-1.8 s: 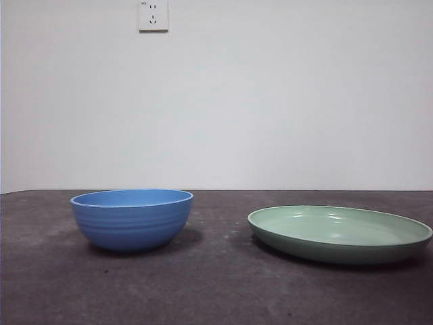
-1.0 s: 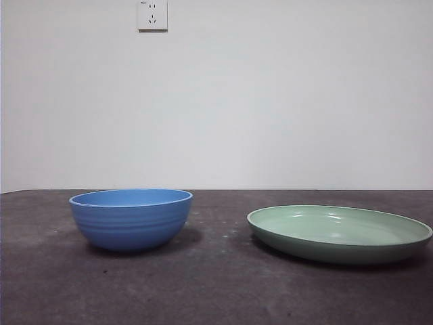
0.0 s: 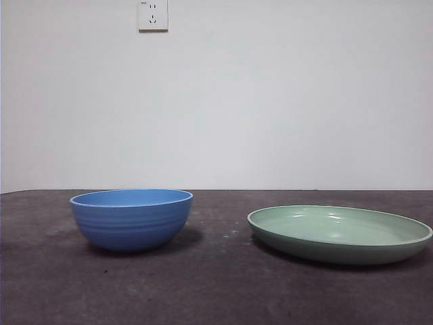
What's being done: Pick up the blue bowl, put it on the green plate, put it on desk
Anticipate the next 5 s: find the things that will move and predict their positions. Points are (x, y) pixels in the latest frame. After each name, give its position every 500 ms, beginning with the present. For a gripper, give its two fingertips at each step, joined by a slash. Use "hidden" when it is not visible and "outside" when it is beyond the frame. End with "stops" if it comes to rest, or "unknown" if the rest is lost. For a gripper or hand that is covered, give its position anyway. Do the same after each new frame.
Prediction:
blue bowl: (131, 220) (131, 220) (131, 220) (131, 220) (131, 220) (131, 220) (131, 220) (131, 220) (131, 220) (132, 218) (161, 172)
left gripper: outside outside outside (0, 60)/(7, 16) (0, 67)/(26, 24) (8, 78)/(52, 39) (48, 132)/(96, 116) (65, 190)/(113, 184) (74, 214)/(107, 210) (82, 211)/(100, 211) (115, 164)/(124, 164)

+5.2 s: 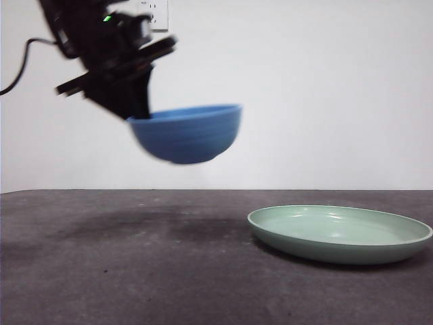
blue bowl: (185, 133) (256, 101) (310, 157) (328, 200) (333, 213) stops
left gripper: (139, 127)/(147, 126) (208, 105)/(216, 101) (260, 155)/(268, 154) (276, 195)/(284, 194) (269, 205)/(292, 202) (235, 71)/(260, 59) outside (114, 39)/(134, 8) (106, 60)/(125, 25) stops

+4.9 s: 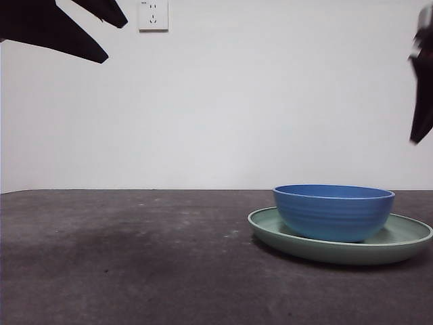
blue bowl: (334, 214) (334, 214) (329, 200) (305, 156) (221, 159) (202, 207) (202, 211) stops
green plate: (340, 234) (340, 234) (336, 221) (310, 179) (223, 181) (203, 228) stops
left gripper: (106, 60)/(125, 25) (106, 60)/(125, 25) (106, 60)/(125, 25) (106, 60)/(125, 25) (106, 60)/(125, 25) (104, 61)/(124, 26) (104, 61)/(124, 26) (104, 61)/(124, 26) (104, 61)/(124, 26) (104, 61)/(124, 26) (108, 53)/(119, 35)
right gripper: (413, 142)/(432, 153) (407, 199)/(428, 206) (398, 218)/(415, 222) (372, 173)/(381, 176) (290, 176)/(298, 179) (270, 221)/(277, 224) (265, 214)/(286, 225) (300, 89)/(323, 101) (344, 35)/(365, 58) (351, 36)/(371, 62) (358, 43)/(370, 58)

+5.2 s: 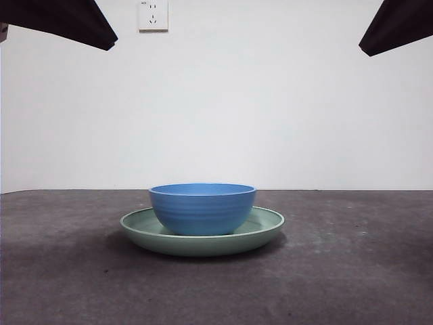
left gripper: (110, 48)/(116, 41) (110, 47)/(116, 39) (86, 14)/(91, 7) outside outside outside outside outside outside outside outside
right gripper: (361, 47)/(368, 55) (361, 47)/(368, 55) (361, 47)/(368, 55) (361, 47)/(368, 55) (361, 47)/(368, 55) (361, 47)/(368, 55) (361, 47)/(368, 55) (361, 47)/(368, 55) (363, 42)/(371, 51) (400, 28)/(405, 36) outside

